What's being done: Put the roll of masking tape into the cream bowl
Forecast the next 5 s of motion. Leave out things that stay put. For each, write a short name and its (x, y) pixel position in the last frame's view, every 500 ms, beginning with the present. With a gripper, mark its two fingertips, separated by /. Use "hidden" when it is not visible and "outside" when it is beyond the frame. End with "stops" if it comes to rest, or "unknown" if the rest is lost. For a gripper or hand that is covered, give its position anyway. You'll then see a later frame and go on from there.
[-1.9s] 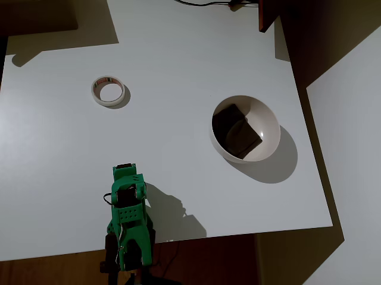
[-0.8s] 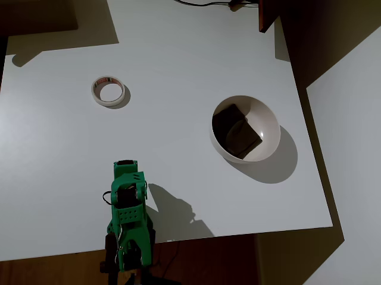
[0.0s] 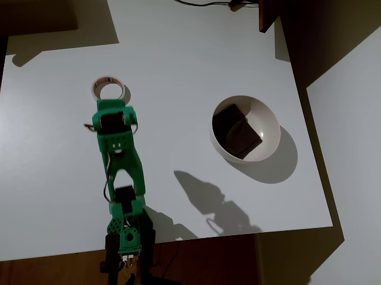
roll of masking tape: (108, 91) (108, 91) (108, 91) (108, 91) (108, 91) (108, 91) (108, 91) (110, 92) (100, 81) (122, 77) (168, 78)
gripper: (114, 116)/(114, 115) (114, 99)/(114, 99) (116, 103)/(115, 88) (116, 110)/(116, 97) (110, 106)/(110, 91) (112, 104)/(112, 89) (112, 111)/(112, 98) (109, 110)/(109, 108) (100, 103)/(100, 101) (98, 84)/(98, 81) (147, 85)/(148, 82)

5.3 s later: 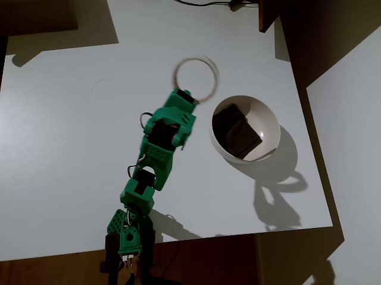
roll of masking tape: (196, 80) (261, 112) (255, 123) (248, 134) (245, 132) stops
gripper: (187, 98)/(189, 96) (245, 122)/(247, 121) (244, 133)/(246, 132) (241, 135)/(248, 130) (236, 131)/(236, 131) (200, 101)/(200, 101) (126, 104)/(126, 104) (115, 135)/(115, 135) (123, 149)/(123, 149) (126, 160)/(126, 160) (128, 169)/(128, 169)

